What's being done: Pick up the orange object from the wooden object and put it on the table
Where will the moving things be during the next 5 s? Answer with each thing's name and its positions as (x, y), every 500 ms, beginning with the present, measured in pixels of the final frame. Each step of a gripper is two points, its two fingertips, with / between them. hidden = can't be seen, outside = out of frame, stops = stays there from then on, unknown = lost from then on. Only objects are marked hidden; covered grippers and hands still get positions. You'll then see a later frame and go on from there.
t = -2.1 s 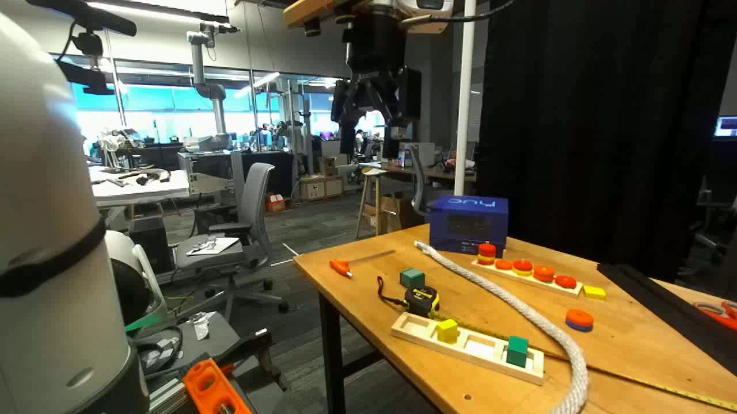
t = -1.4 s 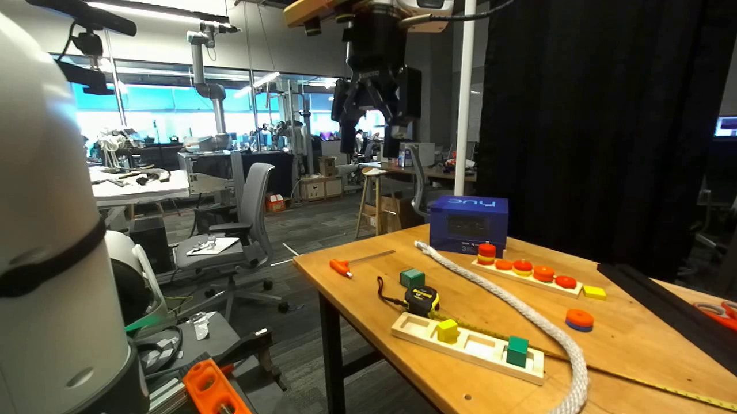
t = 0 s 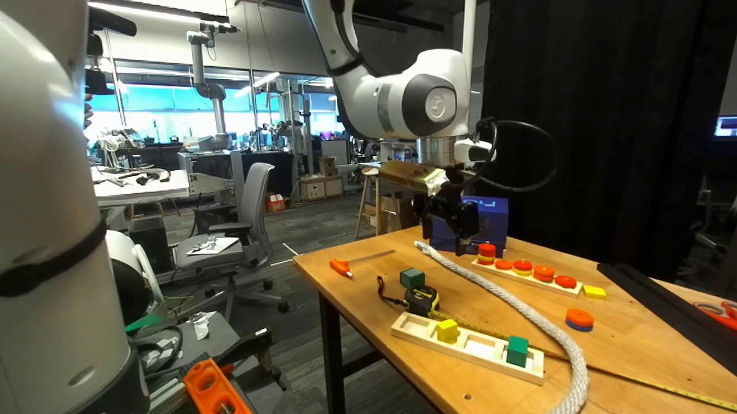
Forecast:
gripper: (460, 253)/(429, 239) (484, 254)/(457, 240) (491, 250)/(465, 238) (500, 246)/(473, 235) (502, 253)/(475, 242) (504, 255)/(476, 244) (504, 255)/(477, 243) (502, 256)/(479, 246) (496, 258)/(485, 252) (496, 257)/(485, 252) (493, 251)/(482, 246)

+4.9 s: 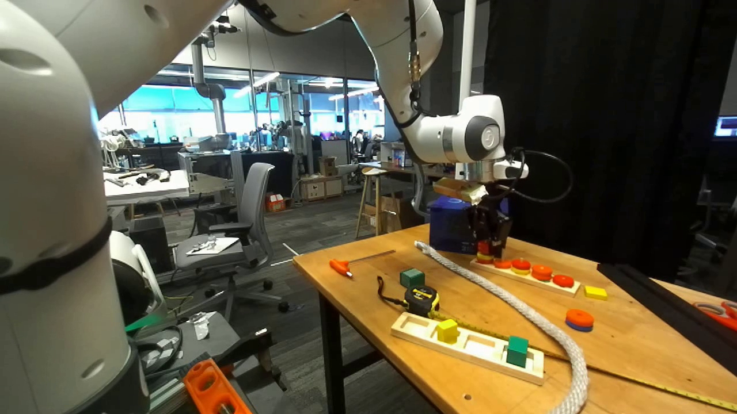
orange ring: (486, 247) (486, 235) (485, 223) (486, 216) (494, 229) (513, 249) (536, 268) (614, 309) (672, 368) (685, 402) hidden
gripper: (494, 253)/(483, 248) (489, 239)/(478, 234) (498, 215)/(486, 212) (497, 220)/(483, 217) (507, 236)/(490, 230) (526, 261)/(506, 251) (548, 282)/(525, 270) (629, 323)/(595, 307) (699, 392)/(653, 366) outside/(659, 400) outside

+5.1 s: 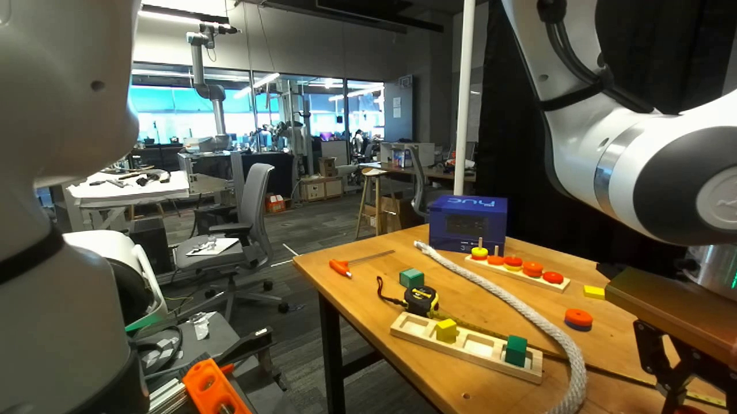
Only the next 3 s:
gripper: outside outside outside/(630, 368) (600, 292)/(532, 268) (495, 204)/(438, 193) (421, 124)/(364, 125) (434, 116)/(376, 123)

